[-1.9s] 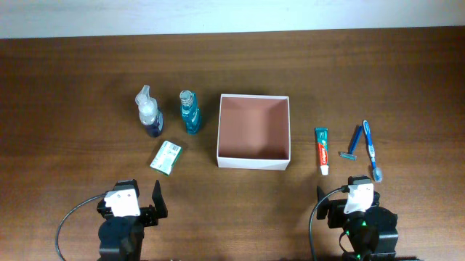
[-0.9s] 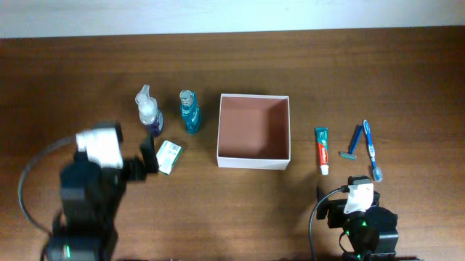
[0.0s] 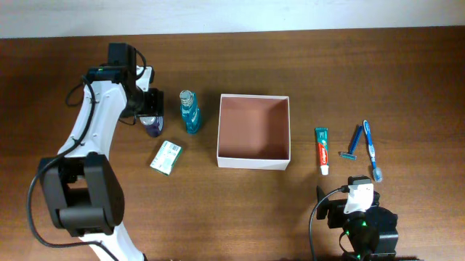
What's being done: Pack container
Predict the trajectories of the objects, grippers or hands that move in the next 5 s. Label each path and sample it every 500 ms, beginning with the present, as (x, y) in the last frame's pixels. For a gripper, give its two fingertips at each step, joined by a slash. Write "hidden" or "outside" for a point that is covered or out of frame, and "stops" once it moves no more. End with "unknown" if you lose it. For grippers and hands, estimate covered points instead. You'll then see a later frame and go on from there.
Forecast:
clear pump soap bottle: (150, 114) (148, 118) (186, 92) (225, 110) (253, 124) (256, 127) (256, 128) (256, 128) (256, 128) (255, 132) (257, 135)
teal mouthwash bottle: (190, 112) (190, 112) (190, 112) hidden hidden (190, 112) (192, 114) (190, 115) (229, 103) (243, 105) (239, 118)
robot's left gripper: (138, 112)/(161, 111) (140, 115)/(155, 114) (162, 80)/(180, 82) (229, 105)/(244, 108) (219, 102)/(246, 108) (190, 74)/(225, 79) (183, 108)/(204, 109) (184, 108)/(197, 109) (233, 93)/(247, 97) (227, 97)/(261, 107) (211, 90)/(248, 100)

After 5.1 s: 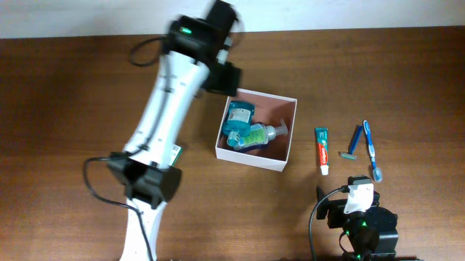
green and white soap carton: (166, 157) (166, 157) (166, 157) (166, 157) (165, 158) (166, 142) (207, 126) (280, 143) (276, 146) stops
robot's left gripper: (196, 86)/(234, 92) (154, 125)/(190, 124) (144, 142)/(181, 143) (142, 147)/(177, 149) (151, 158)/(179, 162) (155, 161)/(171, 163) (208, 106)/(224, 112) (247, 107)/(270, 122) (150, 75)/(190, 81) (83, 79)/(125, 73) (82, 79)/(125, 73)
robot's right gripper: (318, 188)/(352, 184) (318, 188)/(352, 184) (318, 188)/(352, 184) (318, 188)/(352, 184) (318, 188)/(352, 184) (318, 188)/(352, 184) (318, 188)/(352, 184) (318, 188)/(352, 184) (318, 188)/(352, 184) (314, 178)/(348, 172) (309, 168)/(336, 168)

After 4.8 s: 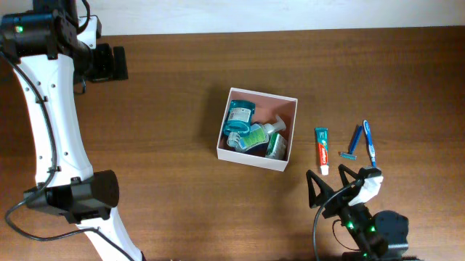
toothpaste tube: (322, 150) (322, 150) (322, 150) (322, 150) (324, 155) (311, 122) (271, 121) (263, 122) (264, 120) stops
robot's right gripper: (308, 173)/(336, 168) (314, 144)/(348, 149) (310, 145)/(332, 148) (313, 149)/(326, 151) (320, 155)/(326, 156) (318, 121)/(321, 121) (262, 117)/(270, 115) (275, 118)/(288, 110) (349, 124)/(368, 132) (339, 153)/(354, 162) (340, 160)/(345, 163)

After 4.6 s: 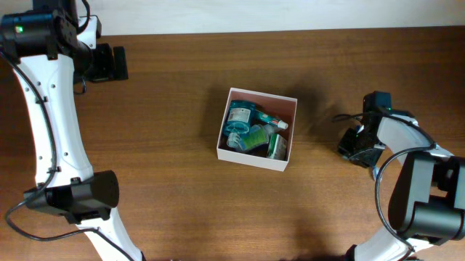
blue razor: hidden hidden hidden (340, 134) (326, 109) (276, 118) (265, 119) (265, 118) (265, 118) (265, 118) hidden
blue and white toothbrush: (372, 151) (372, 151) (372, 151) (372, 151) (372, 151) (372, 151) (372, 151) (370, 150) (368, 148) (279, 116) (256, 122)
robot's right gripper: (340, 155)/(352, 162) (341, 158)/(346, 161) (347, 130)/(364, 138) (341, 148)/(348, 152) (339, 120)/(340, 120) (259, 123)/(276, 114) (350, 105)/(376, 113) (361, 142)/(377, 150) (365, 147)/(365, 147) (267, 107)/(267, 107) (251, 117)/(271, 105)

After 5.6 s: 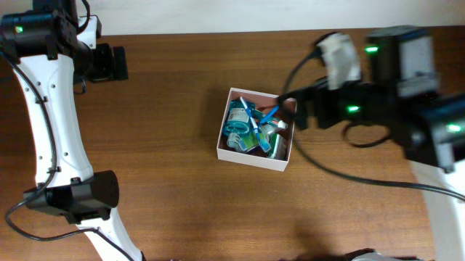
robot's left gripper: (82, 79)/(125, 73) (82, 79)/(125, 73) (82, 79)/(124, 73) (82, 79)/(124, 73) (82, 79)/(124, 73) (65, 94)/(116, 90) (70, 149)/(118, 139) (100, 177)/(140, 169) stops
robot's right gripper: (280, 102)/(317, 87) (372, 153)/(429, 143) (320, 192)/(356, 184) (317, 194)/(351, 187) stops

